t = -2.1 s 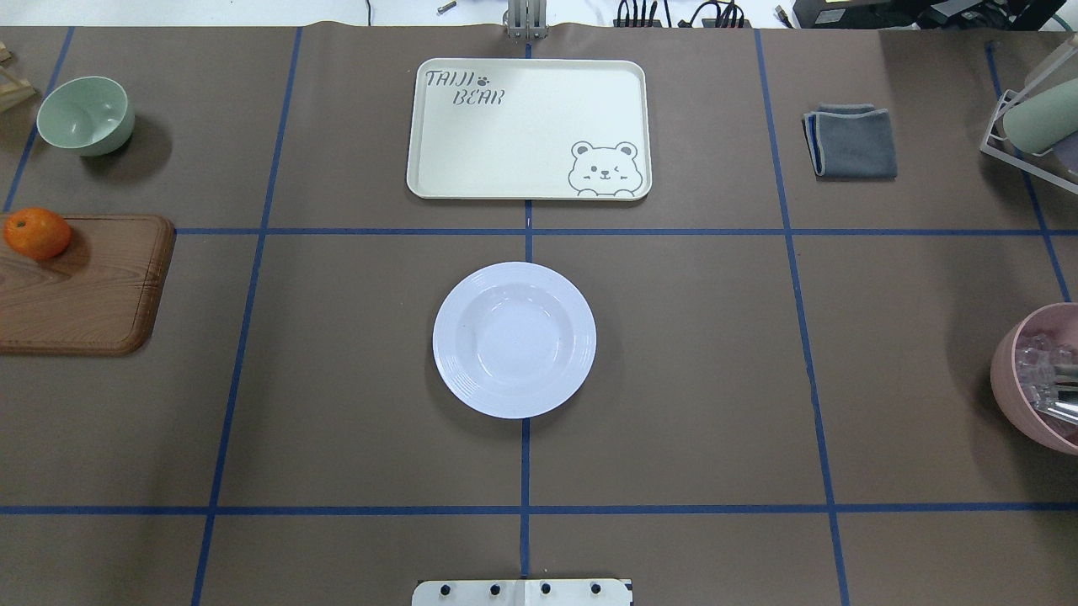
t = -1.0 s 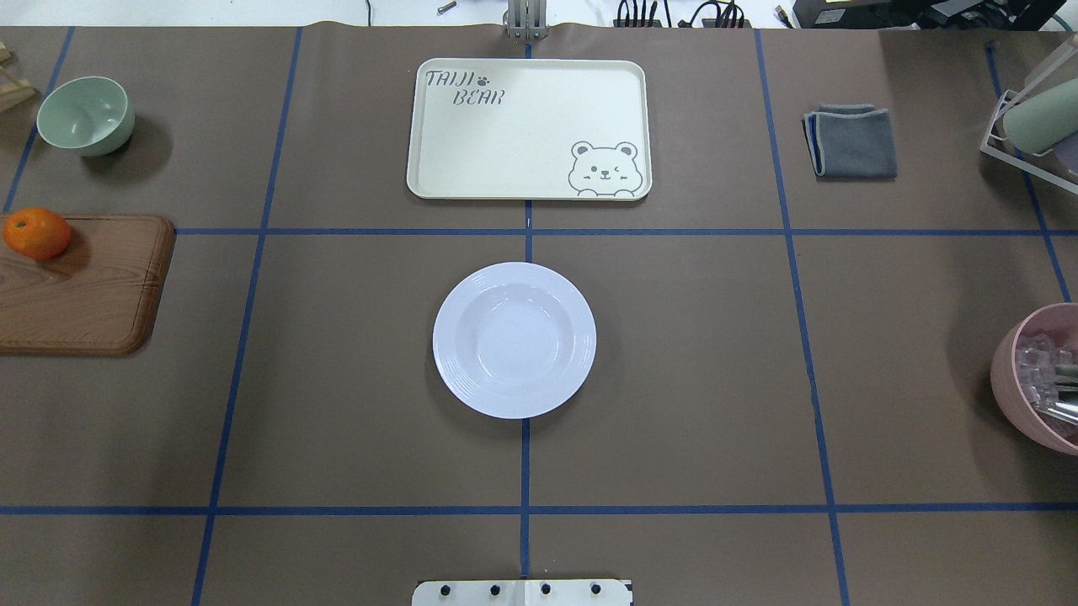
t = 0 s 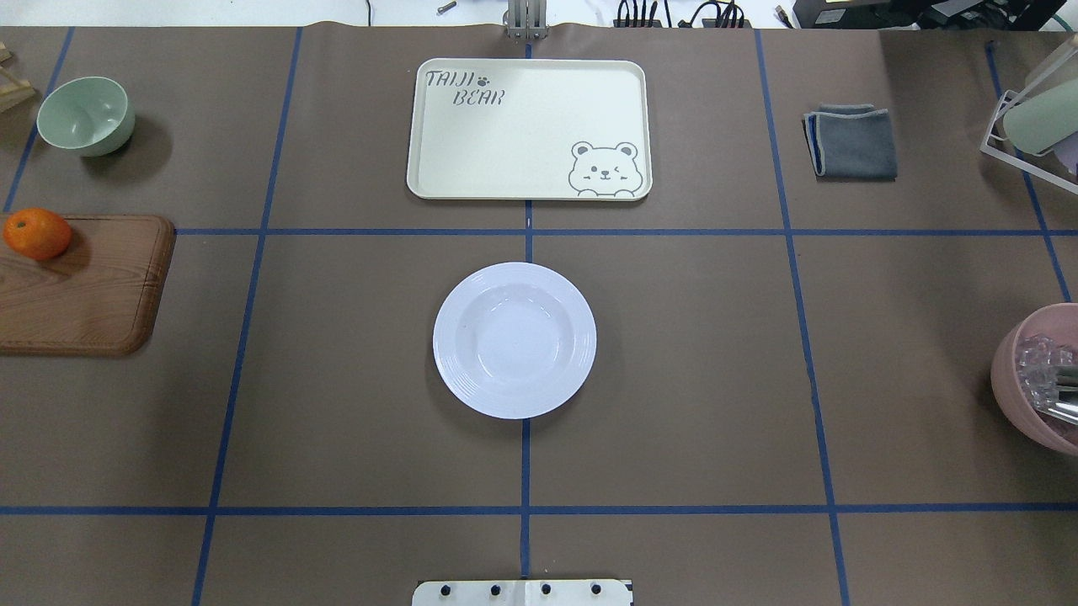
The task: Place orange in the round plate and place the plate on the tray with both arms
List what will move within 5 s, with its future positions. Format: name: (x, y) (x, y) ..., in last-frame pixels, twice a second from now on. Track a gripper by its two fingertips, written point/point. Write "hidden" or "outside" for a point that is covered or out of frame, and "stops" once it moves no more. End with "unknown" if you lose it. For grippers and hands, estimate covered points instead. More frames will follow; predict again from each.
orange: (37, 234) (37, 234) (37, 234) (38, 234) (40, 234) (89, 220) (138, 206) (286, 242) (475, 298) hidden hidden
robot's left gripper: outside outside (7, 201)/(61, 216) (25, 224)/(77, 239) (37, 230)/(87, 247) (64, 223)/(103, 237) (112, 195)/(155, 203) (297, 236)/(344, 234) (455, 298)/(506, 293) (491, 337)/(540, 332) (491, 329)/(555, 324)
robot's right gripper: outside (970, 202)/(1044, 202) (891, 220)/(962, 225) (883, 224)/(953, 229) (882, 226)/(952, 231) (880, 226)/(951, 230) (846, 222)/(912, 222) (764, 233)/(825, 226) (709, 268)/(772, 263) (670, 304)/(735, 302) (659, 323)/(723, 319)

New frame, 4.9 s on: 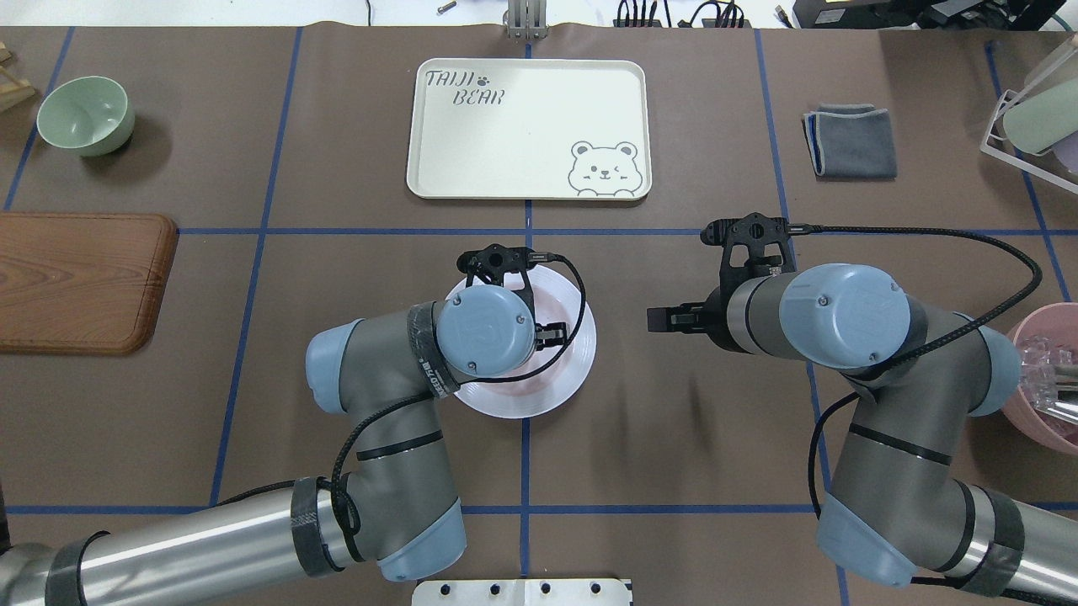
orange: hidden (510, 340) (510, 340) (510, 340) (510, 340) (510, 340) (510, 340) (508, 340) (505, 340) (501, 339) (490, 331)
robot's left gripper: (492, 343)/(552, 338) (410, 255)/(477, 257) (160, 132)/(221, 156) outside outside outside stops
robot's right gripper: (661, 319)/(726, 315) (635, 336)/(700, 340) (598, 363)/(659, 384) (583, 364)/(637, 396) (567, 355)/(616, 393) (553, 359)/(599, 395) (557, 370)/(588, 394) (551, 371)/(581, 394) (552, 375)/(571, 389) (552, 369)/(569, 381) (546, 356)/(555, 363)

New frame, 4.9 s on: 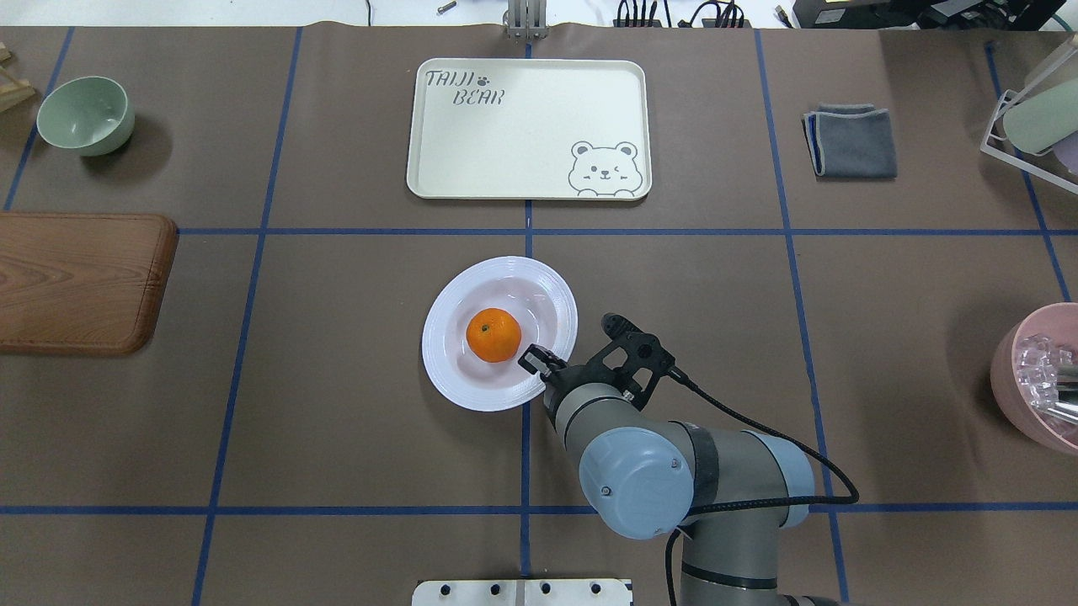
orange: (494, 335) (482, 322) (480, 319) (480, 317) (482, 315) (470, 306) (485, 237) (519, 143) (531, 84) (523, 72) (516, 81)
white round plate: (500, 333) (502, 329) (502, 326) (501, 322) (502, 320) (492, 312) (507, 246) (536, 150) (543, 91) (532, 79) (522, 90)
robot's right gripper: (548, 359)/(560, 368) (550, 349)/(555, 353) (549, 342)/(553, 346) (545, 334)/(547, 337) (543, 329)/(546, 332) (537, 322)/(539, 325) (553, 260)/(555, 263) (580, 169)/(581, 173) (572, 99)/(573, 103) (553, 97)/(553, 100) (539, 110)/(539, 114)

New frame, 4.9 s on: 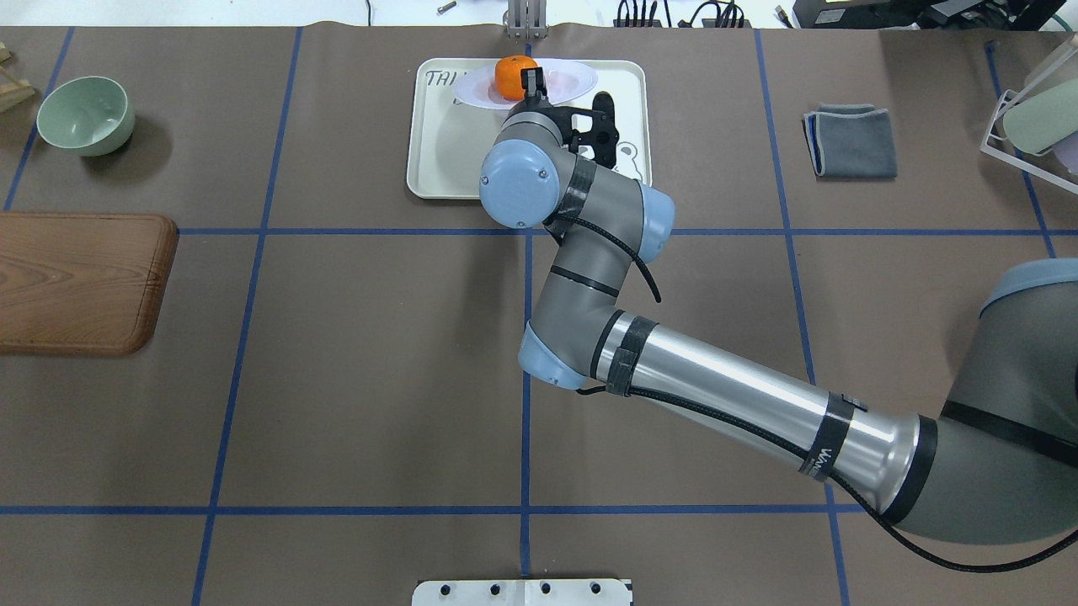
orange: (517, 77) (514, 91) (514, 97) stops
white round plate: (524, 84) (518, 105) (518, 112) stops
robot's right gripper: (542, 103)/(542, 106) (527, 119)/(531, 139) (521, 123)/(543, 182) (546, 133)/(589, 186) (650, 167)/(713, 189) (832, 160)/(904, 149) (1052, 159)/outside outside outside outside outside

